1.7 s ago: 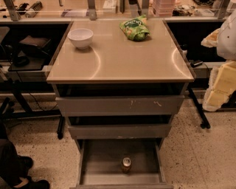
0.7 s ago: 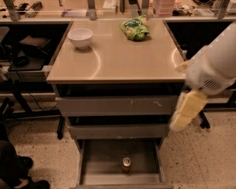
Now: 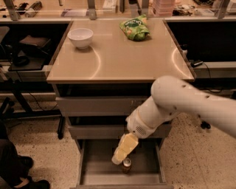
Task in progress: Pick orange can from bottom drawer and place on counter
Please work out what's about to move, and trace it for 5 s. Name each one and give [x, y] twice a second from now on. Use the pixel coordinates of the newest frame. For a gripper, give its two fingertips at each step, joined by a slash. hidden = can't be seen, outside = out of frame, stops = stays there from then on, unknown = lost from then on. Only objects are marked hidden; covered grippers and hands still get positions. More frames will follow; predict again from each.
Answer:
robot gripper with yellow fingers: [116, 161]/[124, 121] [114, 159]/[124, 120] [113, 160]/[124, 123] [112, 163]/[123, 128] [111, 166]/[122, 133] [115, 161]/[126, 132] [121, 154]/[131, 128] [119, 154]/[130, 131] [119, 158]/[130, 136] [118, 160]/[128, 141] [117, 159]/[125, 142]

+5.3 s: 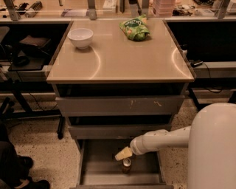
robot gripper with yellow fingers: [117, 158]/[126, 143] [117, 159]/[125, 145] [117, 163]/[125, 149] [117, 166]/[125, 153] [115, 169]/[123, 157] [114, 170]/[122, 158] [114, 170]/[121, 159] [113, 171]/[120, 161] [115, 170]/[119, 162] [118, 168]/[121, 163] [119, 165]/[122, 160]

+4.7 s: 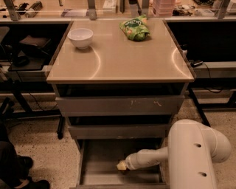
orange can: [124, 167] [125, 163] [131, 145] [131, 144] [136, 149] [150, 151] [159, 136] [163, 118] [167, 113] [171, 108] [176, 89]
robot gripper with yellow fingers: [118, 168]/[121, 163] [120, 163]/[122, 158] [128, 146]/[129, 141] [128, 144]/[130, 140] [132, 149]/[135, 144] [146, 152]/[149, 146] [155, 136]/[158, 130] [160, 118]/[163, 111] [164, 112]/[167, 104] [169, 106]/[171, 98] [177, 90]/[179, 79]

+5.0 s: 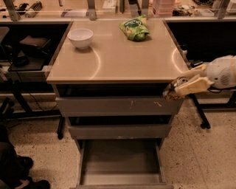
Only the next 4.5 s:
orange can: [176, 89] [179, 70] [179, 63] [176, 69] [174, 71] [165, 61] [159, 59] [157, 60] [156, 59] [156, 58]
robot gripper with yellow fingers: [177, 90]/[179, 79] [182, 71]/[182, 58] [181, 64]/[183, 50] [176, 68]/[178, 56] [174, 69]/[175, 58] [165, 58]/[166, 48] [158, 56]/[158, 46] [154, 56]/[155, 47] [153, 55]/[155, 46] [152, 55]/[155, 44]

